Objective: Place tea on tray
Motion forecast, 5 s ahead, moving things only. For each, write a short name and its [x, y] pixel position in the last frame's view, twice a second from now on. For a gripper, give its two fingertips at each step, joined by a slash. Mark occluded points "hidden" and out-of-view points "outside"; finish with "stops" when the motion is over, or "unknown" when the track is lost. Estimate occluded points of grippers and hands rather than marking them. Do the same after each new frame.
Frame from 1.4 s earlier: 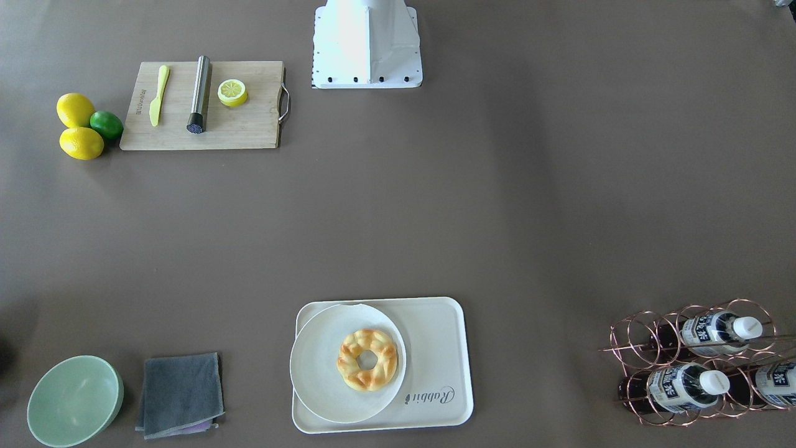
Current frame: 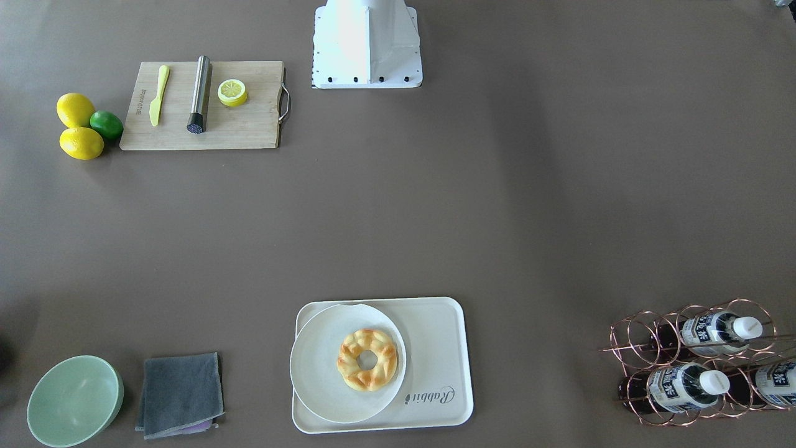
robot's left gripper: outside outside outside outside outside/[745, 231] [779, 276]/[719, 275] [771, 298]/[716, 297] [757, 313]/[708, 313] [766, 320]/[717, 319] [774, 330]/[727, 329] [771, 336]/[725, 335]

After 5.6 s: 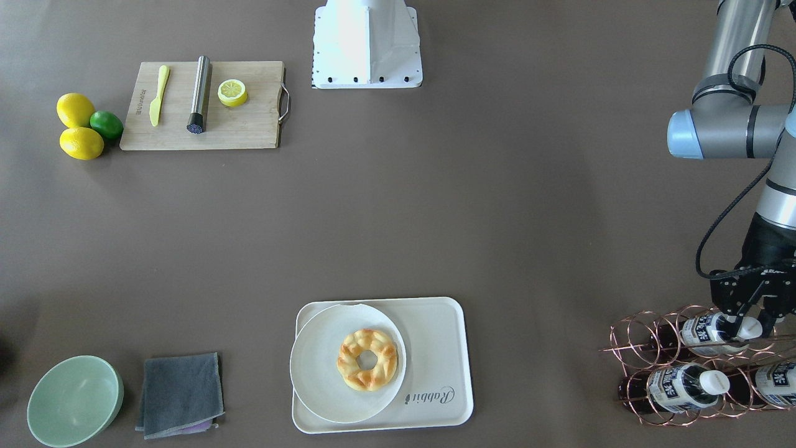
tea bottle with white cap: [705, 332] [702, 331] [736, 311] [713, 272] [592, 204] [499, 179] [413, 165] [384, 160] [379, 159] [373, 158] [372, 158]
tea bottle with white cap: [673, 388] [673, 391] [678, 402] [682, 410] stops
tea bottle with white cap: [767, 386] [767, 385] [763, 371] [759, 361] stops
robot's left gripper: [764, 334]/[726, 333] [754, 335]/[732, 335] outside outside [676, 183]/[649, 184] [491, 146]/[469, 148] [415, 136]/[396, 139] [386, 141]/[368, 144] [386, 143]/[368, 146] [395, 141]/[365, 146] [405, 124]/[355, 129]

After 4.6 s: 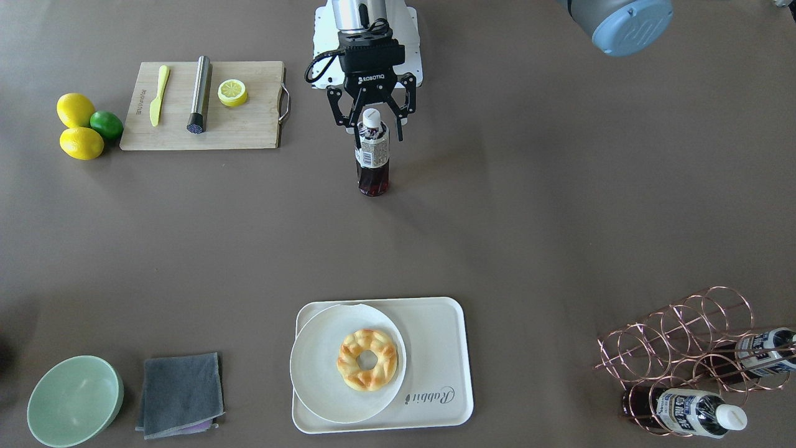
robot's left gripper: [395, 141]/[365, 146] [412, 121]/[360, 125] [493, 138]/[437, 137] [620, 164]/[561, 152] [736, 156]/[680, 142] [779, 146]/[723, 133] outside/[746, 121] outside/[752, 120] outside/[752, 120] outside/[749, 119] outside/[747, 119]
robot's right gripper: outside outside outside [108, 165]/[53, 177] [279, 127]/[231, 133] [376, 81]/[326, 84] [398, 99]/[349, 101] [404, 129]/[360, 134] [398, 132]/[359, 137] [386, 140]/[368, 142] [381, 144]/[363, 146]

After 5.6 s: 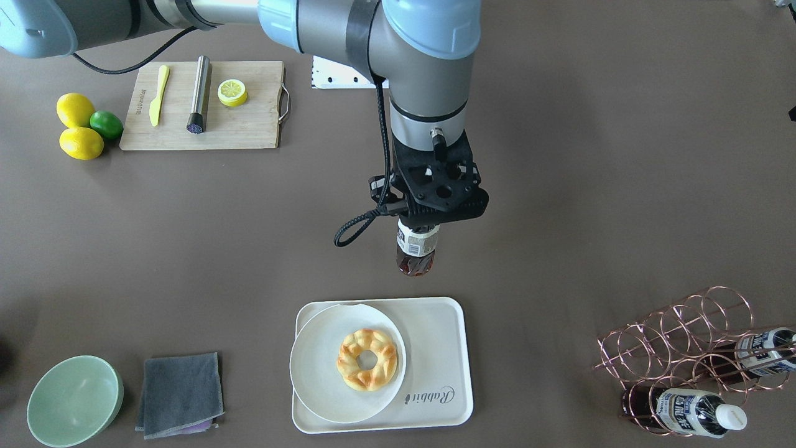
tea bottle with white cap: [418, 241] [429, 288] [439, 328] [439, 334] [438, 341] [437, 345] stops
robot's left gripper: outside/[793, 118] outside outside outside outside outside outside outside stops
robot's right gripper: [432, 217]/[411, 220] [466, 272]/[443, 276] [464, 320]/[441, 323] [458, 340]/[436, 344] [464, 335]/[442, 339] [460, 337]/[438, 340] [459, 338]/[437, 342] [467, 334]/[430, 340] [488, 326]/[425, 338] [417, 306]/[350, 322] [267, 254]/[202, 271]

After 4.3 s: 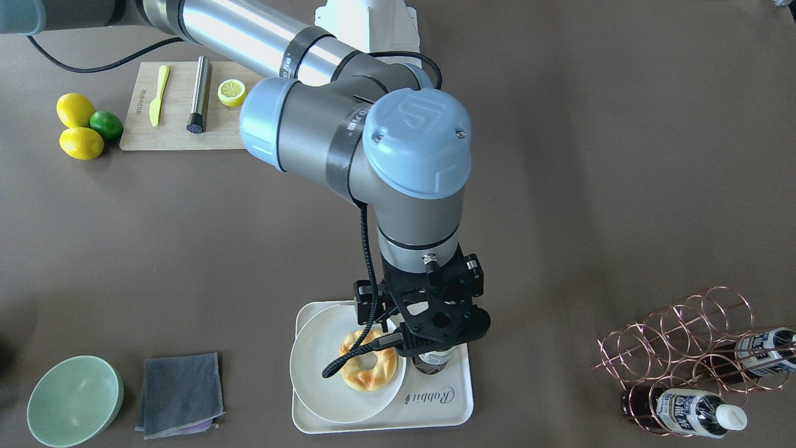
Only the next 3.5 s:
robot's right gripper: [455, 317]/[390, 332] [330, 273]/[264, 289] [115, 215]/[49, 233] outside outside outside outside outside

